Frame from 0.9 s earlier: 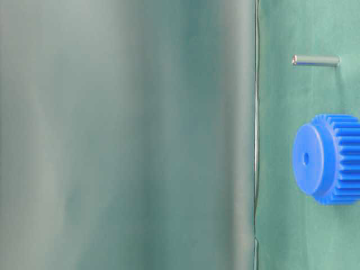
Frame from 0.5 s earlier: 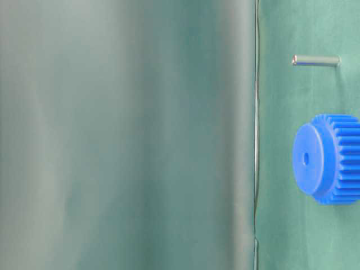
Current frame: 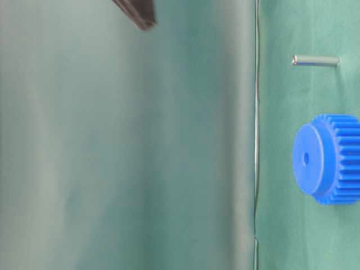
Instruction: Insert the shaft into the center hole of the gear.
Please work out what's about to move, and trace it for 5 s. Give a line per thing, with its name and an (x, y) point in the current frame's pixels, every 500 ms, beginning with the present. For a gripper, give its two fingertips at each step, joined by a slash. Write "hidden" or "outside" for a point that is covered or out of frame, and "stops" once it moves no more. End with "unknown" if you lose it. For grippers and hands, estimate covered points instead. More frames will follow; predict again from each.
silver metal shaft: (316, 61) (316, 61) (316, 61) (316, 61) (302, 61) (241, 64) (226, 117) (240, 153) (280, 155) (281, 155) (265, 164)
black robot gripper: (152, 26)/(144, 29) (253, 61)/(234, 65) (291, 62)/(269, 65) (311, 63)/(293, 66) (292, 63)/(284, 66) (231, 66)/(224, 69) (217, 121)/(210, 123) (230, 156)/(223, 158) (272, 162)/(264, 164) (273, 162)/(264, 164) (255, 170)/(247, 172)

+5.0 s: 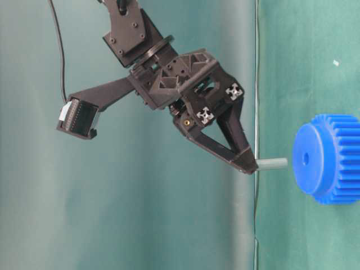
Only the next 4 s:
silver metal shaft: (264, 164) (287, 163) (284, 160) (284, 160) (299, 160) (313, 158) (317, 157) (319, 159) (319, 159)
black robot gripper: (255, 170)/(247, 172) (278, 171)/(269, 172) (275, 169)/(266, 169) (274, 168)/(266, 168) (289, 167)/(281, 167) (303, 164)/(295, 165) (307, 163)/(299, 164) (311, 165)/(290, 156) (268, 165)/(248, 155)

